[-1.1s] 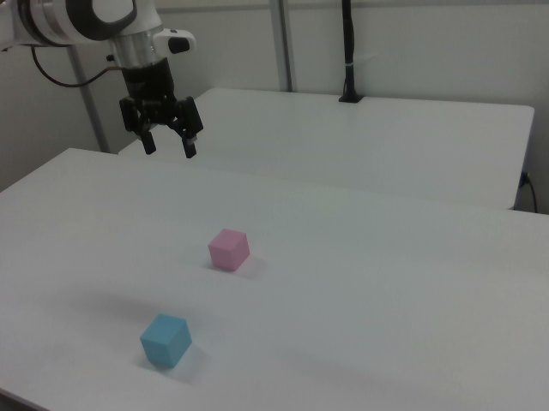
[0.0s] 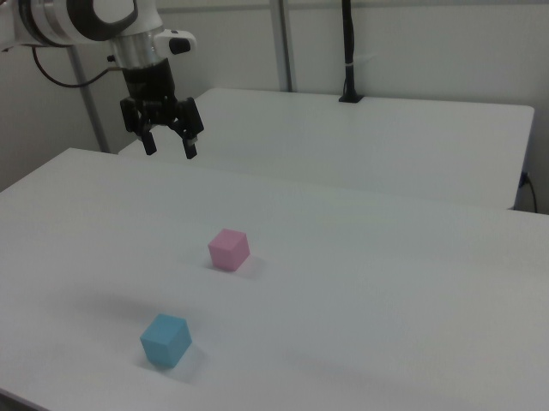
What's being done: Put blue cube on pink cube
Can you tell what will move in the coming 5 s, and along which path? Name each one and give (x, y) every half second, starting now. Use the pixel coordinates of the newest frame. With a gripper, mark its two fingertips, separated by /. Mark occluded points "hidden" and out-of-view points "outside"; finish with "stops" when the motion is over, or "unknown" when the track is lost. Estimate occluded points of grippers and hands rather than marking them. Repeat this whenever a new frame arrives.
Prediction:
blue cube: (166, 341) (166, 341) (166, 341) (166, 341) (166, 341) (166, 341) (166, 339) (166, 335) (162, 316) (149, 257) (136, 200)
gripper: (192, 158)/(155, 154) (171, 162)/(133, 158) (134, 184)/(95, 179) (119, 210)/(77, 204) (154, 279)/(112, 273) (167, 318)/(126, 313) (180, 336)/(140, 330) (178, 341)/(151, 337) (180, 324)/(155, 320) (162, 257)/(134, 254) (151, 201)/(122, 198)

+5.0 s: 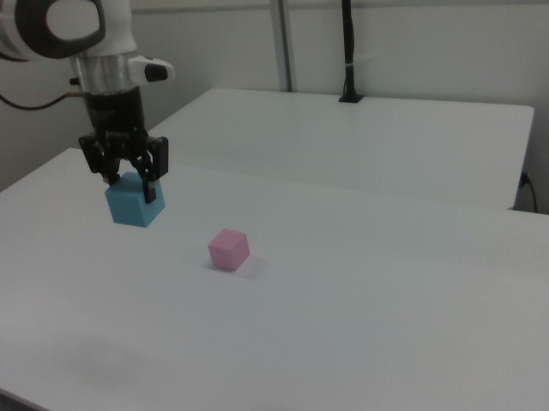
blue cube: (136, 199) (165, 201) (195, 202) (211, 209) (219, 219) (222, 223) stops
gripper: (151, 201)/(121, 198) (194, 185)/(168, 182) (211, 196)/(187, 193) (226, 216)/(204, 213) (230, 224)/(209, 221) (235, 223)/(213, 220) (237, 225)/(212, 221) (237, 205)/(206, 200) (208, 167)/(175, 162) (199, 157)/(166, 152) (176, 151)/(142, 146)

